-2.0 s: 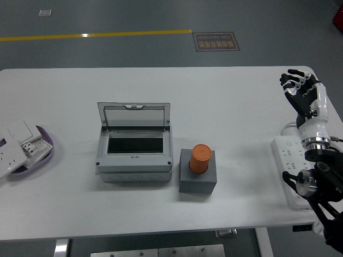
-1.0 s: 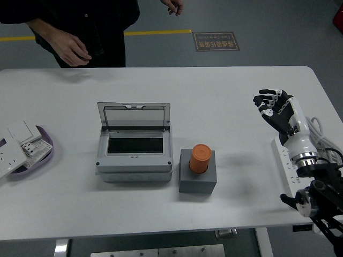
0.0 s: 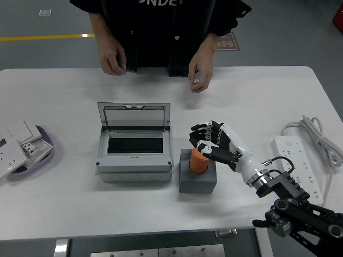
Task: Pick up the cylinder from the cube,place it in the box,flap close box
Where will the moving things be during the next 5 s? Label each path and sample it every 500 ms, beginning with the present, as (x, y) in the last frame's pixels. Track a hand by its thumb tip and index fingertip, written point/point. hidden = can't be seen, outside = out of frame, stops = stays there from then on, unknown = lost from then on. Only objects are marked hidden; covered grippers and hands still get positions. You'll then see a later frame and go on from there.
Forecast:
orange cylinder: (200, 158) (200, 158) (200, 158) (200, 158) (200, 158) (204, 145) (168, 120) (144, 135) (133, 147) (130, 148) (130, 148)
black and white robot hand: (190, 140)/(191, 128) (186, 150)/(186, 138) (183, 155)/(182, 143) (183, 155)/(181, 145) (185, 154)/(181, 146) (190, 137)/(187, 133) (151, 114)/(146, 108) (126, 136)/(123, 120) (114, 152)/(112, 133) (110, 153)/(103, 140) (106, 156)/(101, 136)
human hand on the left: (124, 67)/(125, 73) (123, 74)/(124, 81) (116, 76)/(116, 81) (117, 77)/(117, 83) (114, 77)/(115, 83) (115, 78)/(115, 84) (109, 102)/(93, 122) (115, 103)/(99, 127) (119, 103)/(101, 128) stops
human hand on the right: (191, 83)/(191, 88) (178, 83)/(181, 90) (178, 95)/(181, 103) (186, 102)/(190, 110) (190, 122)/(200, 132) (189, 126)/(206, 134) (163, 101)/(181, 125) (158, 103)/(174, 127) stops

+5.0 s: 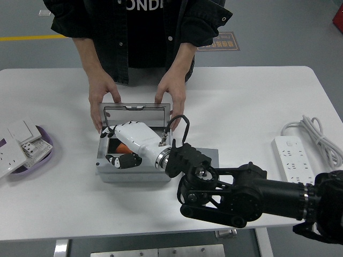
transparent box lid: (135, 115) (135, 115) (135, 115) (134, 128) (134, 143) stops
black and white robot hand: (106, 156)/(101, 136) (106, 129)/(110, 99) (121, 109)/(126, 86) (124, 133)/(126, 110) (130, 140)/(131, 119) (160, 108)/(163, 89) (216, 72)/(219, 56) (262, 70)/(264, 58) (278, 77)/(280, 63) (281, 80)/(283, 65) (284, 79)/(287, 64)
human hand on the left: (119, 103)/(101, 128) (119, 102)/(101, 128) (120, 103)/(101, 128) (121, 108)/(99, 131) (107, 92)/(90, 114) (86, 59)/(78, 79) outside outside outside outside outside
human hand on the right: (157, 103)/(172, 128) (157, 103)/(172, 128) (156, 103)/(171, 128) (156, 106)/(174, 128) (159, 99)/(176, 112) (165, 83)/(175, 89) outside outside outside outside outside

